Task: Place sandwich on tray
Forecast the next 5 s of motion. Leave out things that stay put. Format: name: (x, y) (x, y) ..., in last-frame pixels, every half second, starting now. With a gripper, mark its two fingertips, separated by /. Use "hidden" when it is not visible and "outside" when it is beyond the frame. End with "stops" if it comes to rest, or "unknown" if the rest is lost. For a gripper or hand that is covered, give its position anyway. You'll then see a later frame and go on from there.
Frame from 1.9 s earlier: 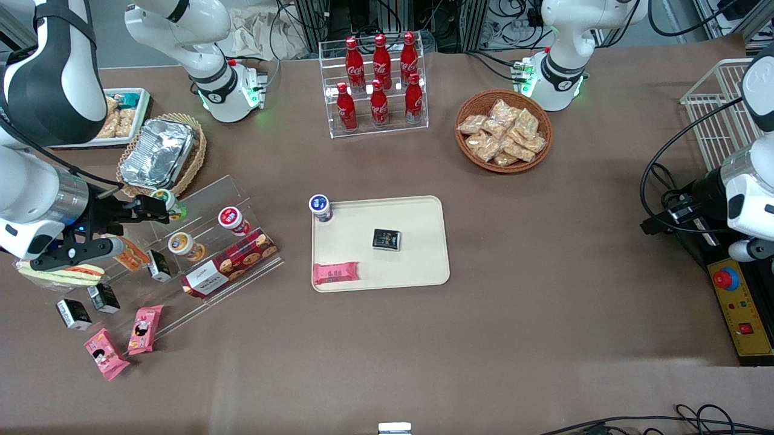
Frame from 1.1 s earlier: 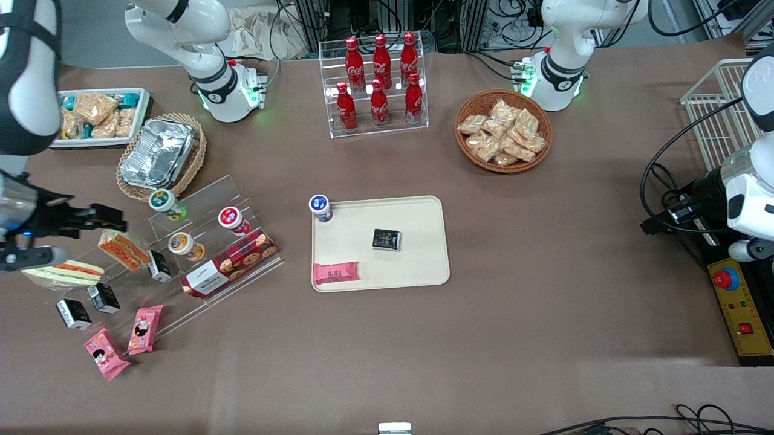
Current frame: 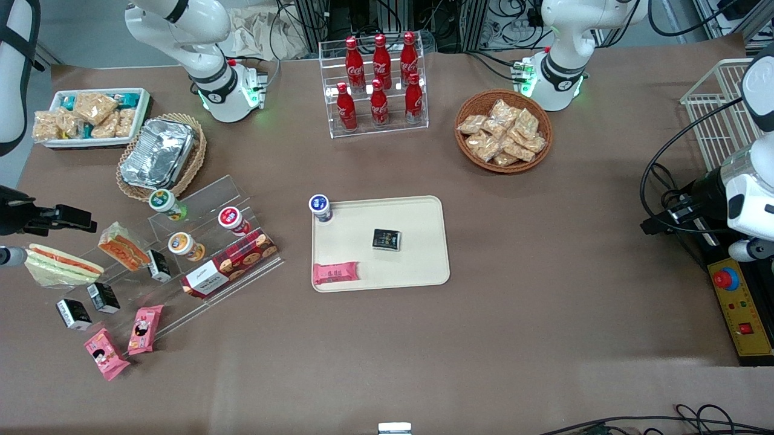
gripper: (51, 231)/(94, 228) (21, 222)/(62, 230) (14, 221)/(38, 246) (27, 225)/(41, 257) (31, 227)/(40, 259) (38, 234)/(42, 266) (36, 240)/(38, 272) (43, 247)/(45, 278) (46, 254)/(48, 273) (44, 262)/(46, 268) (21, 265)/(22, 271)

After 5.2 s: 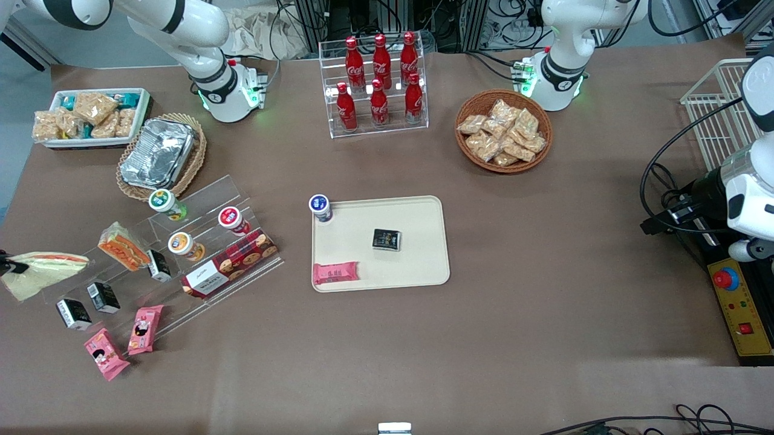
wrapped triangular sandwich: (41, 271) (49, 273) (91, 269) (184, 261) (300, 256) (346, 265) (381, 271) (391, 275) (403, 263) stops
gripper: (23, 264)/(26, 269) (25, 268)/(31, 271) (49, 268)/(56, 269) (172, 250)/(179, 248) (279, 254)/(286, 250) (334, 250)/(339, 244) (365, 265)/(367, 259) (378, 274)/(379, 268) (398, 260)/(398, 254) (396, 264)/(400, 248) (384, 265)/(395, 238)

